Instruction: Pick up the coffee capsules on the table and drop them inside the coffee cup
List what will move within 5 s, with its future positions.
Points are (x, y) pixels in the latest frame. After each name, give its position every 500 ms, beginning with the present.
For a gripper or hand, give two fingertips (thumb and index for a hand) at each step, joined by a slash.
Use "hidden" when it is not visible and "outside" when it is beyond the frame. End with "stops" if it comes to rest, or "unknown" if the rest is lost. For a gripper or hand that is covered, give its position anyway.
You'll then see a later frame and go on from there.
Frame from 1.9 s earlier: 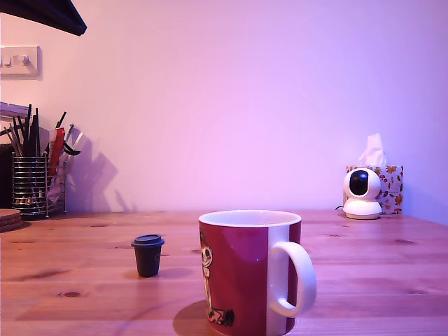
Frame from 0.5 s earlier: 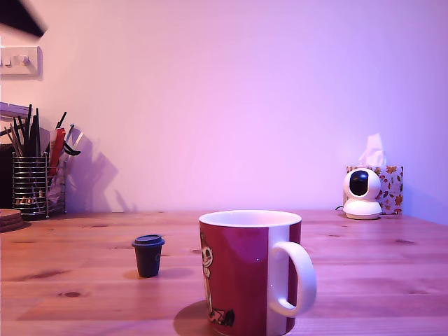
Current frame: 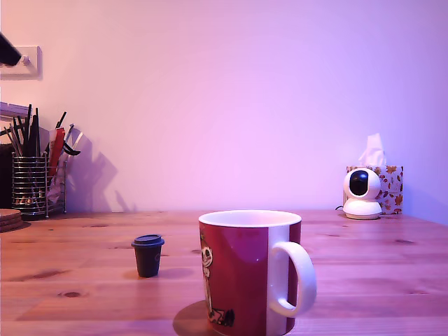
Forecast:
gripper: (15, 65)/(15, 65) (25, 131)/(32, 127) (55, 158)/(71, 151) (62, 193)/(80, 190) (74, 235)/(94, 238) (98, 256)/(117, 263) (109, 264)/(129, 272) (124, 264)/(144, 272) (143, 262)/(164, 270) (153, 263)/(169, 269) (158, 265)/(167, 268)

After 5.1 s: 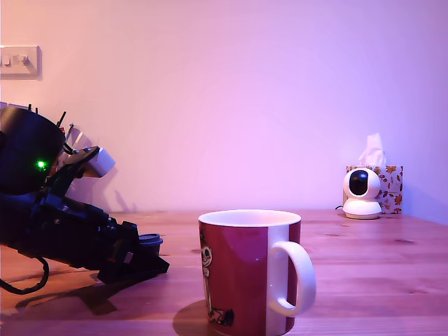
dark grey coffee capsule: (147, 255) (141, 240) (129, 188) (127, 124) (154, 115) (178, 120) (212, 150) (234, 172) (230, 176) hidden hidden
blue coffee capsule: hidden hidden hidden hidden hidden hidden hidden hidden hidden (294, 223) (146, 292)
human hand on the right: outside outside outside outside outside outside outside outside outside (288, 233)/(262, 181) (141, 304)/(112, 270)
gripper: (158, 265)/(167, 268) (154, 266)/(163, 269) (144, 212)/(152, 212) (138, 145)/(146, 140) (168, 143)/(177, 134) (199, 148)/(209, 139) (245, 149)/(257, 139) (241, 203)/(253, 199) (238, 207)/(251, 203) (238, 208)/(260, 202) (232, 102)/(233, 102)

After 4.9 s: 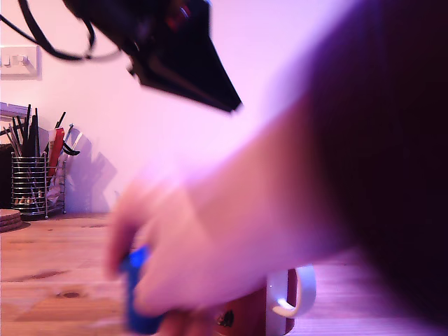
blue coffee capsule: (146, 291) (154, 297) stops
human hand on the right: (141, 304)/(113, 270) (142, 305)/(102, 271) outside outside outside outside outside outside outside outside outside
gripper: (234, 107)/(236, 106) (219, 113)/(219, 112) (199, 101)/(199, 101) (133, 66)/(133, 66) (46, 69)/(46, 69) (10, 64)/(11, 63) outside outside outside (54, 211)/(49, 216) (104, 231)/(105, 239)

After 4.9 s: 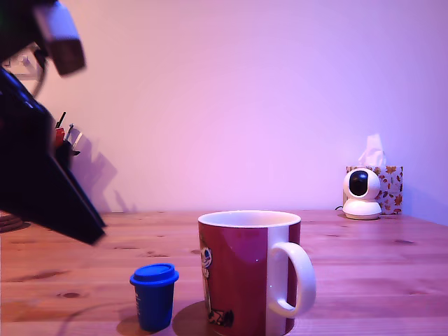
blue coffee capsule: (154, 297) (154, 297) (154, 297) (154, 297) (154, 297) (160, 293) (162, 261) (161, 120) (172, 104) (209, 99) (230, 139)
gripper: (100, 228)/(100, 235) (133, 253)/(140, 266) (160, 282)/(168, 305) (165, 282)/(177, 307) (163, 304)/(172, 322) (166, 306)/(171, 316) (168, 279)/(174, 286) (169, 150)/(178, 147) (174, 124)/(184, 118) (212, 111)/(223, 102) (233, 176)/(246, 170)

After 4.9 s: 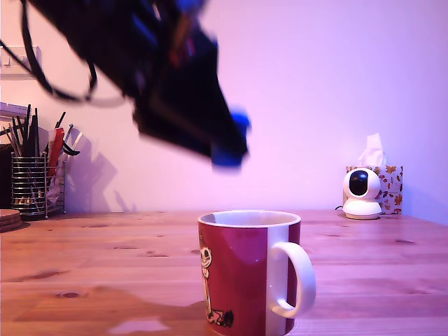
gripper: (233, 158)/(245, 151) (233, 179)/(246, 173) (229, 182)/(257, 169) (240, 167)/(269, 153) (247, 164)/(267, 153) (241, 105)/(241, 105) (193, 85)/(193, 85) (107, 69)/(107, 69) (39, 78)/(40, 78) outside outside

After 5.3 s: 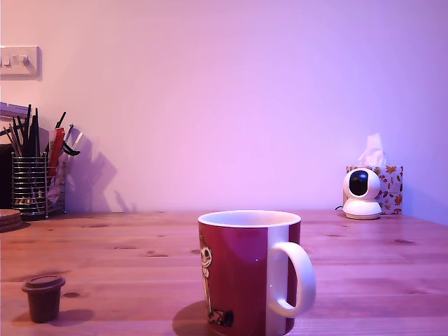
brown coffee capsule: (43, 298) (43, 298) (43, 298) (43, 298) (43, 298) (43, 298) (46, 296) (51, 291) (56, 285) (90, 238) (154, 148)
gripper: outside outside/(1, 189) outside/(34, 167) outside/(40, 218) outside/(66, 248) (2, 294)/(77, 289) (11, 313)/(83, 311) (36, 309)/(69, 308) (43, 302)/(69, 302) (69, 267)/(93, 266) (154, 154)/(174, 142)

